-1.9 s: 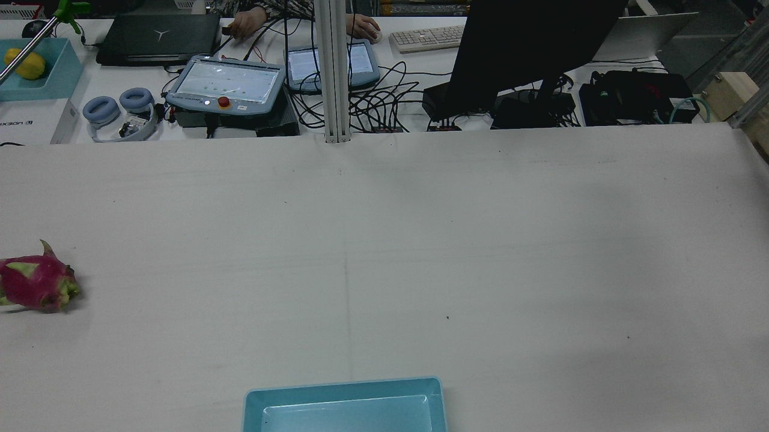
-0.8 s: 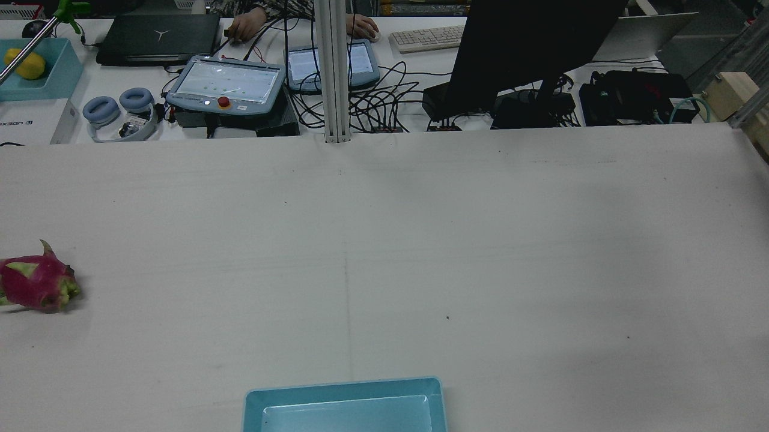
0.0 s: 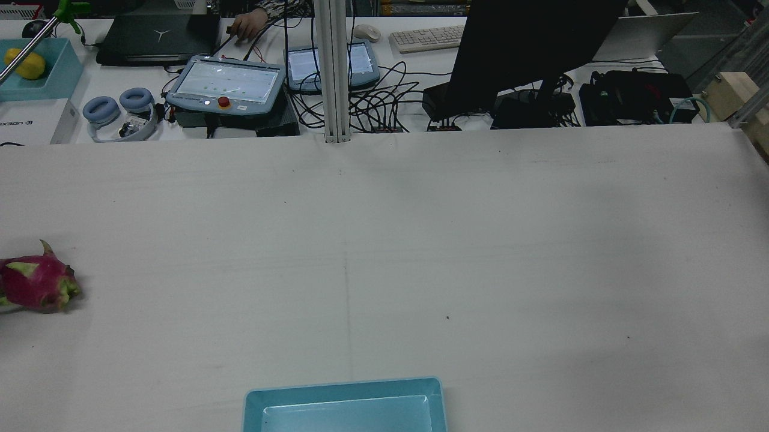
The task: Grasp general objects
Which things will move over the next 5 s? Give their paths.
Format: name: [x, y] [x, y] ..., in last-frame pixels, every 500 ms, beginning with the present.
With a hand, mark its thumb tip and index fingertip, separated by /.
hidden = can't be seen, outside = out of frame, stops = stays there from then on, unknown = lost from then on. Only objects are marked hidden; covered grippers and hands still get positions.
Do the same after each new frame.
white five-fingered robot hand: outside [0, 282]/[16, 247] [0, 284]/[39, 252] [0, 287]/[56, 253] [0, 291]/[63, 257] [0, 294]/[65, 261] [0, 299]/[71, 267] [0, 301]/[71, 269] [0, 304]/[74, 274] [6, 310]/[83, 276] [8, 310]/[84, 277]

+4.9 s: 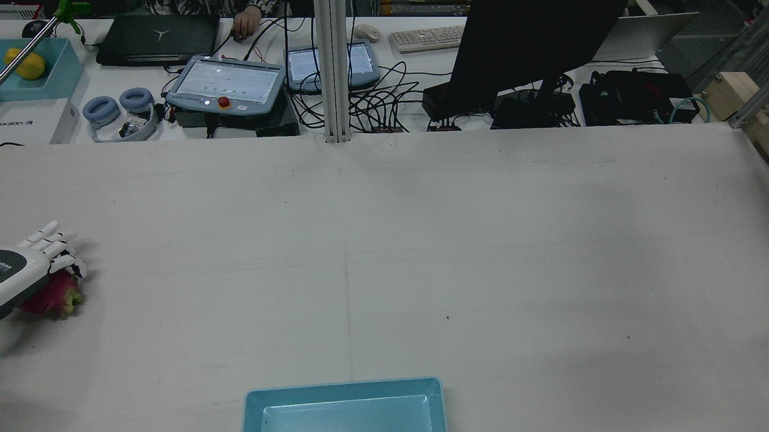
pink dragon fruit: [43, 290] [43, 291] [43, 291] [41, 296] [40, 299] [41, 294] [41, 286] [84, 313] [209, 383] [310, 429] [359, 431]
white five-fingered robot hand: [7, 310]/[84, 276] [9, 310]/[83, 279] [10, 311]/[82, 282] [5, 313]/[78, 290] [0, 315]/[79, 296] [0, 310]/[84, 292] [0, 304]/[85, 286] [19, 340]/[125, 320] [144, 396]/[251, 389] [248, 431]/[354, 431] [299, 431]/[404, 431]

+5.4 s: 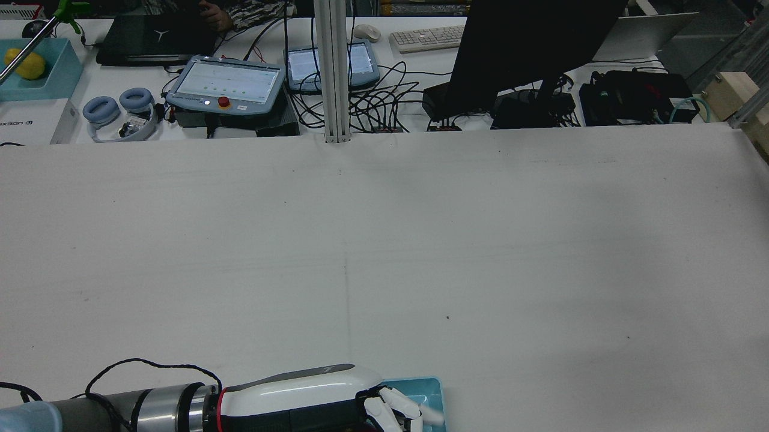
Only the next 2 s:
white five-fingered robot hand: [294, 431]/[402, 431] [256, 431]/[379, 431] [220, 431]/[348, 431] [199, 431]/[325, 422] [179, 431]/[302, 411]

